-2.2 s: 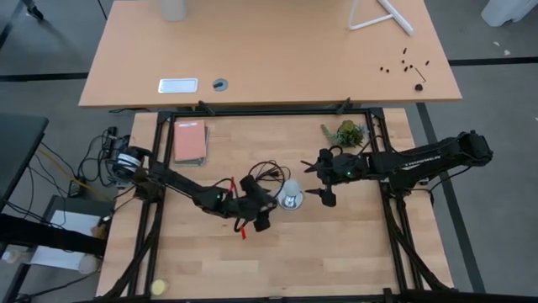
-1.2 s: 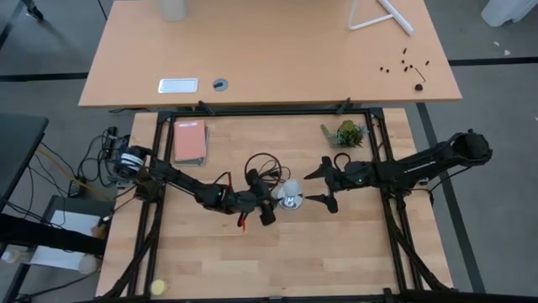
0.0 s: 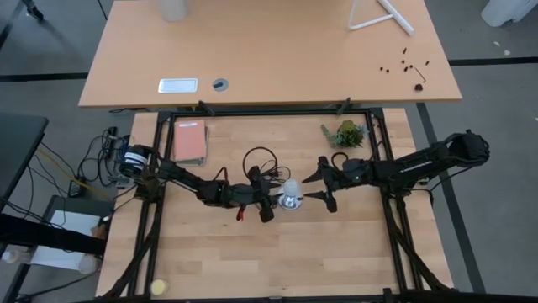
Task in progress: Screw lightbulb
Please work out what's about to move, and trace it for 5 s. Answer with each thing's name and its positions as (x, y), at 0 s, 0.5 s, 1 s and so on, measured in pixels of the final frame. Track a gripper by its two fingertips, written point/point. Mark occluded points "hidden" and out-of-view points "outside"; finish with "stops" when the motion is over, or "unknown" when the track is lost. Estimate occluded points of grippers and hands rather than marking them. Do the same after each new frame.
robot's right gripper: (304, 195)/(302, 182) (300, 200)/(297, 182) (300, 202)/(297, 185) (299, 199)/(297, 183) (300, 201)/(297, 185) (300, 203)/(298, 187) (301, 207)/(298, 192) (300, 203)/(298, 188) (298, 196)/(298, 181) (296, 195)/(296, 180) (297, 200)/(296, 185)

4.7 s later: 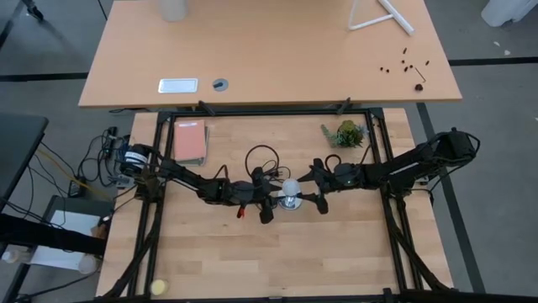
robot's left gripper: (284, 189)/(286, 197) (284, 185)/(286, 193) (284, 184)/(286, 192) (283, 184)/(286, 192) (283, 185)/(285, 192) (278, 190)/(280, 197) (266, 190)/(269, 198) (268, 189)/(271, 199) (269, 188)/(274, 202) (281, 186)/(286, 201) (289, 188)/(292, 201)
robot's right gripper: (296, 196)/(296, 181) (297, 200)/(296, 185) (298, 204)/(296, 189) (298, 202)/(296, 187) (300, 201)/(299, 186) (307, 198)/(306, 182) (308, 195)/(305, 177) (308, 197)/(302, 176) (300, 198)/(292, 176) (299, 198)/(292, 176) (296, 200)/(288, 178)

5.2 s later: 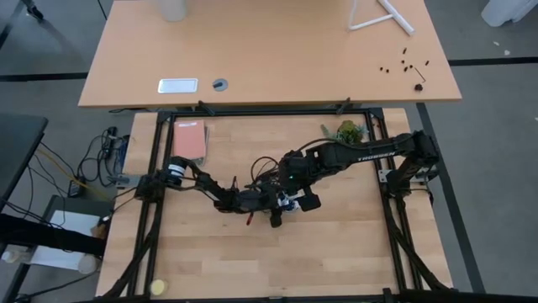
robot's right gripper: (295, 200)/(288, 178) (294, 203)/(286, 181) (292, 202)/(283, 180) (293, 206)/(284, 186) (293, 203)/(286, 188) (291, 202)/(288, 186) (288, 201)/(289, 186) (282, 197)/(289, 184) (282, 196)/(290, 184) (280, 200)/(287, 182) (285, 199)/(284, 178)

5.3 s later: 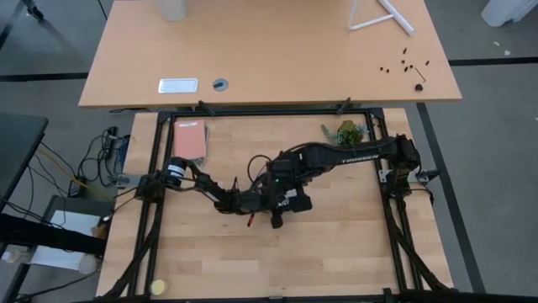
robot's right gripper: (291, 200)/(286, 179) (294, 204)/(286, 182) (297, 203)/(284, 184) (298, 204)/(282, 189) (297, 203)/(281, 188) (298, 204)/(283, 189) (298, 204)/(286, 191) (291, 205)/(284, 191) (292, 205)/(287, 190) (296, 206)/(291, 188) (299, 206)/(294, 187)

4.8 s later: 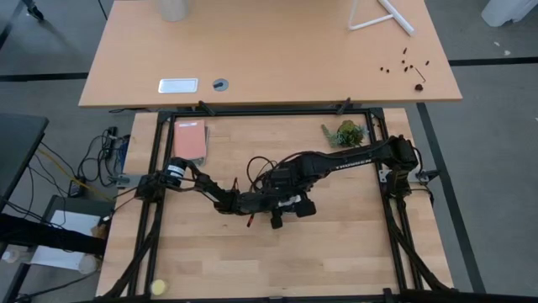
robot's left gripper: (293, 193)/(295, 204) (292, 194)/(295, 207) (288, 192)/(291, 207) (284, 193)/(286, 208) (283, 194)/(285, 209) (282, 194)/(284, 205) stops
robot's right gripper: (298, 206)/(293, 186) (297, 206)/(293, 187) (298, 205)/(294, 185) (303, 205)/(302, 186) (298, 207)/(297, 187) (294, 206)/(294, 186) (295, 205)/(297, 186) (297, 205)/(299, 186) (303, 204)/(304, 184) (309, 199)/(306, 178) (309, 196)/(305, 175)

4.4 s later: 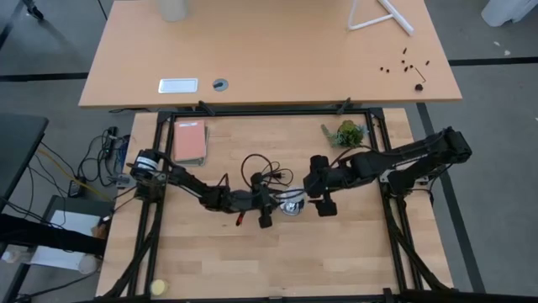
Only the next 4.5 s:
white lightbulb: (294, 194) (296, 194) (298, 194) (300, 193) (303, 191) (306, 189) (309, 189) stops
round silver lamp base: (292, 204) (294, 203) (296, 203) (298, 202) (302, 201) (306, 200) stops
robot's left gripper: (282, 192)/(285, 202) (283, 192)/(286, 205) (290, 196)/(291, 202) (298, 199)/(299, 204) (300, 198)/(302, 203) (303, 193)/(304, 198) (305, 193)/(307, 199) (305, 194)/(307, 200) (305, 192)/(307, 203) (305, 190)/(308, 208)
robot's right gripper: (309, 201)/(306, 181) (309, 197)/(305, 175) (306, 196)/(302, 175) (309, 196)/(305, 175) (312, 193)/(308, 173) (315, 195)/(310, 173) (315, 193)/(311, 171) stops

